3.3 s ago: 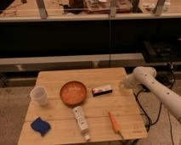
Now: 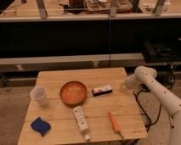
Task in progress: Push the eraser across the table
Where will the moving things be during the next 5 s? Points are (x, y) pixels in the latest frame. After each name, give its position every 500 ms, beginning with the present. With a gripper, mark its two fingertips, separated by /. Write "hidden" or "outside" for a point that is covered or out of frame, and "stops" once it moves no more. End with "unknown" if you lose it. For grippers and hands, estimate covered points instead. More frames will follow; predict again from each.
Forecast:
robot's right gripper: (121, 89)/(119, 86) (121, 90)/(119, 86) (119, 86)/(117, 83) (113, 84)/(110, 82) (107, 82)/(104, 80) (104, 80)/(100, 79) (101, 81)/(98, 81) (103, 84)/(98, 84) (101, 83)/(100, 83) stops

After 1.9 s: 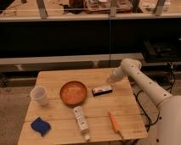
robot's right gripper: (107, 83)/(104, 80) (105, 80)/(102, 79) (101, 81)/(98, 80) (102, 83)/(98, 83) (101, 83)/(100, 83) stops

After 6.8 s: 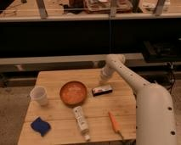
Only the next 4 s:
black and white eraser: (102, 91) (102, 91) (102, 91) (103, 93) (104, 96) (106, 102) (108, 108) (110, 115) (110, 115)
orange carrot: (115, 124) (115, 124) (115, 124) (115, 124) (115, 124) (115, 124) (116, 128) (117, 131) (117, 131)
robot's right gripper: (100, 83)/(99, 83) (100, 83)/(99, 84) (100, 86)/(99, 86) (101, 87)/(100, 87) (102, 91)/(101, 91) (104, 96)/(103, 96) (107, 102)/(106, 102) (113, 109)/(112, 109) (112, 108)/(111, 109)

